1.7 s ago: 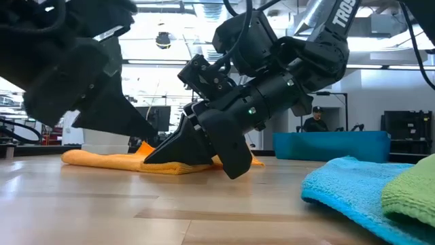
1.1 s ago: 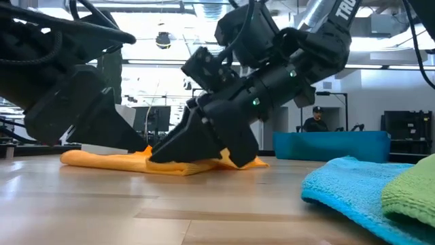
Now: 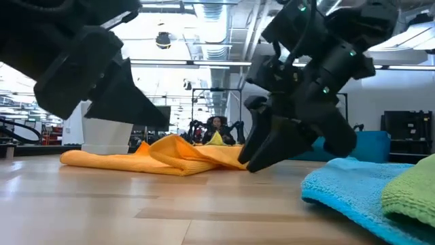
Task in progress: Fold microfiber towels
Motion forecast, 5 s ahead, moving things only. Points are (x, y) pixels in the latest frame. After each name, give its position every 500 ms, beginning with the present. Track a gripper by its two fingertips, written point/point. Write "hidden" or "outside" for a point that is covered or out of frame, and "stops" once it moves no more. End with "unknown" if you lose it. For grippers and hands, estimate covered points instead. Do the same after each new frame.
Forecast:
green microfiber towel: (414, 192) (413, 192) (413, 192) (413, 192) (413, 192) (412, 195) (412, 193) (411, 198) (411, 199) (407, 201) (407, 200)
robot's left gripper: (165, 124)/(165, 124) (161, 134)/(161, 134) (163, 132)/(163, 132) (203, 110)/(203, 110) (186, 133)/(186, 133) (184, 135)/(184, 135) (191, 129)/(191, 129) (190, 129)/(190, 129) (201, 174)/(201, 174) (207, 134)/(207, 134) (209, 172)/(209, 172)
robot's right gripper: (250, 170)/(241, 161) (228, 167)/(223, 155) (189, 125)/(187, 117) (230, 108)/(225, 104) (271, 141)/(260, 133) (265, 181)/(257, 173) (272, 126)/(261, 120) (271, 184)/(261, 171) (269, 176)/(268, 175) (268, 176)/(266, 175) (262, 168)/(262, 168)

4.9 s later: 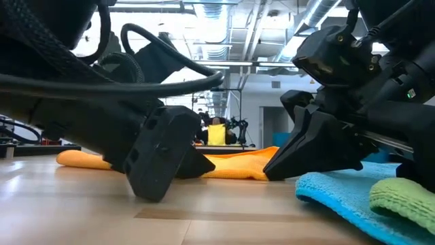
orange microfiber towel: (176, 164) (174, 163) (172, 162) (173, 162) (174, 163) (177, 162) (178, 162) (181, 157) (191, 157) (203, 168) (205, 168)
blue microfiber towel: (370, 199) (369, 197) (367, 196) (366, 195) (366, 195) (366, 195) (366, 195) (366, 195) (366, 195) (366, 196) (359, 197)
green microfiber towel: (407, 201) (406, 199) (404, 197) (404, 196) (404, 196) (404, 196) (404, 196) (404, 196) (404, 196) (404, 197) (396, 198)
robot's left gripper: (209, 171)/(209, 171) (206, 176)/(206, 176) (212, 176)/(212, 176) (169, 169)/(169, 169) (126, 134)/(126, 134) (131, 153)/(131, 153) (132, 154)/(132, 154) (132, 154)/(132, 154) (130, 158)/(130, 158) (128, 161)/(128, 161) (124, 163)/(124, 163)
robot's right gripper: (267, 176)/(266, 174) (209, 121)/(209, 120) (176, 144)/(176, 143) (163, 170)/(163, 168) (163, 170)/(163, 169) (145, 153)/(145, 152) (141, 162)/(141, 160) (138, 123)/(137, 115) (266, 112)/(251, 109) (288, 171)/(272, 158) (308, 181)/(288, 167)

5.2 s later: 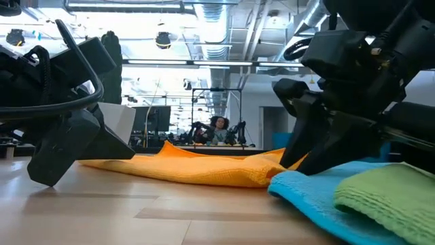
orange microfiber towel: (206, 168) (235, 168) (245, 169) (248, 168) (239, 166) (227, 165) (228, 164) (229, 158) (223, 149) (219, 148) (216, 148)
blue microfiber towel: (355, 198) (377, 200) (394, 188) (403, 183) (398, 186) stops
green microfiber towel: (393, 199) (411, 195) hidden hidden hidden hidden hidden hidden hidden hidden hidden
robot's left gripper: (123, 163)/(123, 163) (118, 157)/(118, 157) (144, 78)/(144, 78) (223, 145)/(223, 145) (181, 183)/(181, 183) (176, 181)/(176, 181) (177, 181)/(177, 181) (178, 180)/(178, 180) (179, 180)/(179, 180) (181, 172)/(181, 172) (168, 132)/(168, 132)
robot's right gripper: (300, 184)/(285, 172) (357, 197)/(341, 187) (349, 167)/(329, 153) (313, 141)/(297, 128) (314, 137)/(294, 124) (305, 168)/(276, 150) (283, 170)/(261, 153) (270, 154)/(268, 153) (225, 120)/(224, 119) (208, 111)/(207, 110) (205, 107)/(204, 106)

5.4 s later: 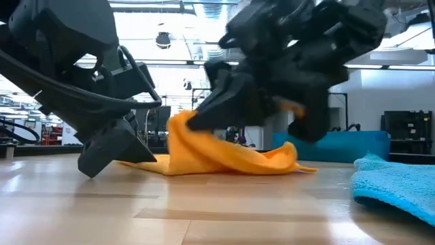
orange microfiber towel: (208, 153) (205, 155) (205, 157) (206, 160) (207, 161) (207, 161) (207, 161) (209, 160) (218, 158) stops
robot's left gripper: (151, 164)/(151, 164) (151, 165)/(151, 165) (153, 149)/(153, 149) (154, 120)/(154, 120) (162, 144)/(162, 144) (166, 145)/(166, 145) (164, 158)/(164, 158) (162, 162)/(162, 162) (158, 183)/(158, 183) (148, 189)/(148, 189) (147, 190)/(147, 190)
robot's right gripper: (189, 128)/(188, 127) (166, 132)/(165, 131) (170, 157)/(169, 155) (171, 157)/(169, 155) (171, 157)/(169, 154) (171, 157)/(169, 154) (172, 158)/(170, 155) (172, 158)/(169, 154) (182, 141)/(176, 135) (314, 150)/(294, 144) (330, 175)/(298, 154)

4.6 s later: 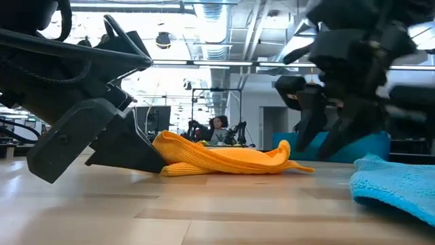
orange microfiber towel: (219, 157) (219, 157) (218, 157) (218, 157) (224, 152) (222, 151) (217, 151) (212, 152) (209, 155) (207, 158) (206, 161)
robot's left gripper: (148, 189)/(148, 189) (147, 190)/(147, 190) (147, 190)/(147, 190) (147, 190)/(147, 190) (147, 190)/(147, 190) (145, 191)/(145, 191) (143, 192)/(143, 192) (143, 192)/(143, 192) (141, 190)/(141, 190) (143, 180)/(143, 180) (158, 132)/(158, 132)
robot's right gripper: (317, 158)/(296, 149) (332, 176)/(298, 154) (297, 175)/(274, 152) (290, 164)/(274, 145) (288, 159)/(287, 157) (279, 134)/(278, 134) (263, 142)/(261, 142) (252, 138)/(248, 136) (251, 93)/(241, 96) (234, 159)/(232, 159) (235, 165)/(234, 165)

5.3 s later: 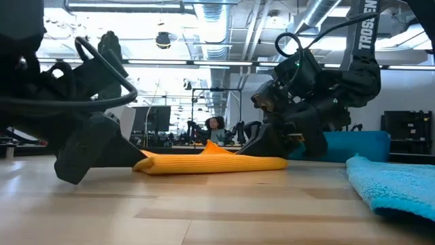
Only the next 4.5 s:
orange microfiber towel: (207, 161) (206, 161) (209, 162) (211, 162) (210, 162) (208, 161) (208, 160) (209, 160) (214, 160) (232, 163)
robot's left gripper: (144, 166)/(144, 166) (162, 118)/(162, 118) (182, 173)/(182, 173) (182, 177)/(182, 177) (181, 176)/(181, 176) (189, 166)/(189, 166) (179, 91)/(179, 91) (141, 145)/(141, 145) (141, 166)/(141, 166) (159, 170)/(159, 170)
robot's right gripper: (235, 167)/(234, 166) (235, 168)/(234, 167) (231, 156)/(231, 155) (231, 151)/(231, 151) (232, 107)/(232, 107) (242, 161)/(242, 160) (242, 162)/(242, 161) (238, 120)/(239, 120) (243, 117)/(243, 117) (252, 161)/(253, 160)

